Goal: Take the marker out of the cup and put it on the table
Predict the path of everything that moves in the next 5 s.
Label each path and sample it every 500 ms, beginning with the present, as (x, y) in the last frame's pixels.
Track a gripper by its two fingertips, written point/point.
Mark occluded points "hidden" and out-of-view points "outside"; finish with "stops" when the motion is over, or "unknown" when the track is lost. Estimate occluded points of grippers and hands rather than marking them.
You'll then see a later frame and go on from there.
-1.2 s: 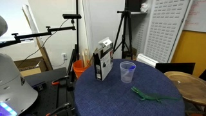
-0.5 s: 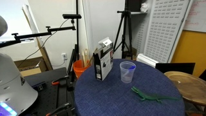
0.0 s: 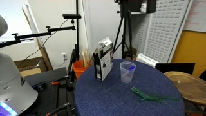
marker with blue cap: (129, 71) (129, 71) (129, 71) (129, 71) (129, 71) (129, 71) (129, 71) (127, 70) (127, 70) (127, 66) (129, 60)
gripper: (151, 13)/(125, 17) (140, 41)/(124, 37) (133, 54)/(124, 48) (131, 60)/(127, 53) (130, 64)/(128, 56) (131, 67)/(130, 62) (133, 69)/(132, 64) (135, 67)/(134, 65) (134, 66)/(134, 64) (135, 62)/(134, 61) (136, 54)/(136, 53)

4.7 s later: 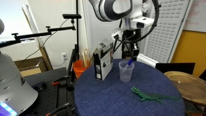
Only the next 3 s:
marker with blue cap: (128, 65) (130, 58) (137, 52) (139, 62) (140, 72) (148, 87) (153, 110)
gripper: (135, 60)/(134, 59) (138, 50)/(137, 49) (146, 42)/(144, 41) (154, 47)/(153, 46) (151, 62)/(150, 60) (150, 71)/(148, 68) (152, 72)/(147, 64)

